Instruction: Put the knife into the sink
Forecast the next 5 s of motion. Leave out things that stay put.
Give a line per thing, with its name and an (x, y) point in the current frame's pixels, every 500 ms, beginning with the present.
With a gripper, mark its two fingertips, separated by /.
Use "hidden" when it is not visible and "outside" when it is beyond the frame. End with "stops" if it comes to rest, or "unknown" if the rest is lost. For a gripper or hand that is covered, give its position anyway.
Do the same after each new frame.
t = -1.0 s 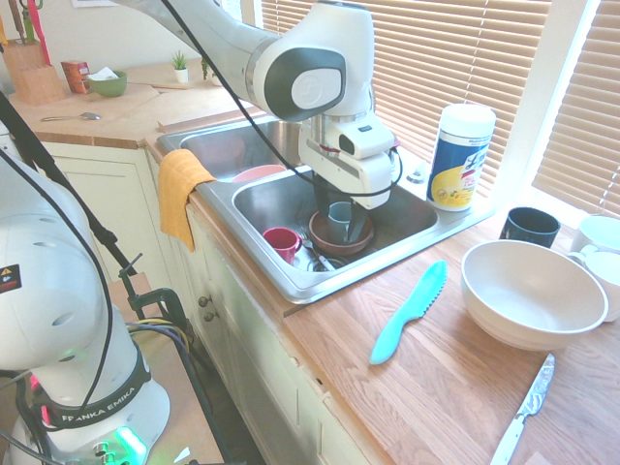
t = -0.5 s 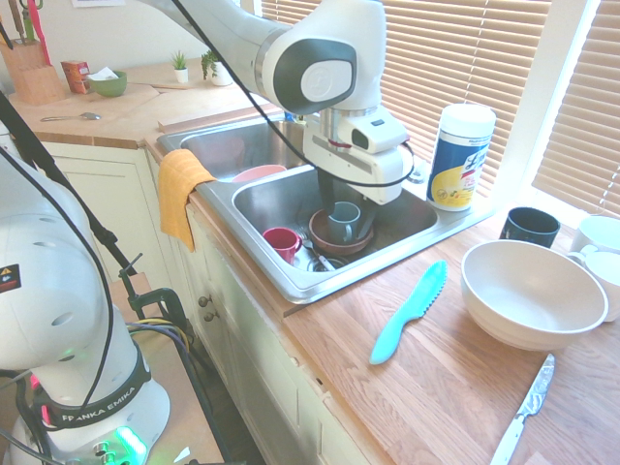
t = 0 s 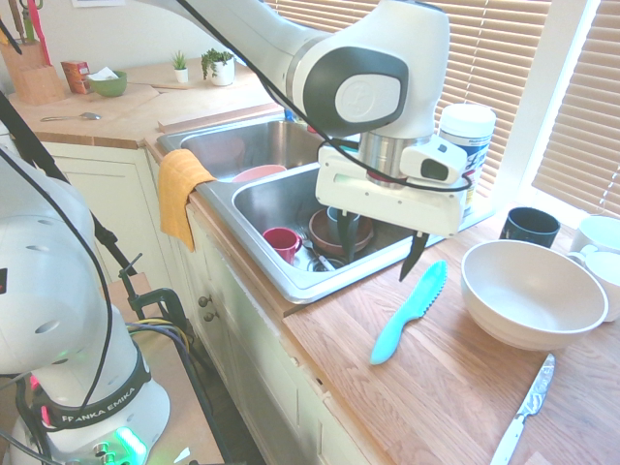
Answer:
turquoise plastic knife: (410, 312) (410, 312) (410, 312) (410, 312) (408, 311) (401, 310) (399, 309) (405, 292) (408, 244) (392, 203) (371, 206)
gripper: (402, 273)/(353, 257) (417, 322)/(367, 306) (423, 324)/(376, 306) (424, 321)/(377, 302) (415, 321)/(375, 302) (402, 317)/(378, 305) (395, 315)/(388, 311) (396, 310)/(389, 306) (410, 253)/(402, 250) (380, 186)/(374, 184) (358, 195)/(354, 193)

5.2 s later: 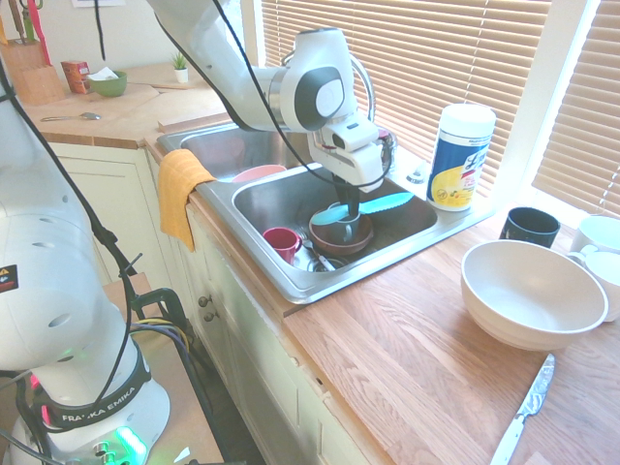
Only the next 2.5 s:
turquoise plastic knife: (362, 207) (360, 237) hidden hidden hidden hidden
gripper: (354, 209)/(350, 207) (351, 240)/(347, 238) (347, 249)/(344, 247) (342, 267)/(339, 264) (340, 277)/(337, 274) (343, 278)/(340, 275)

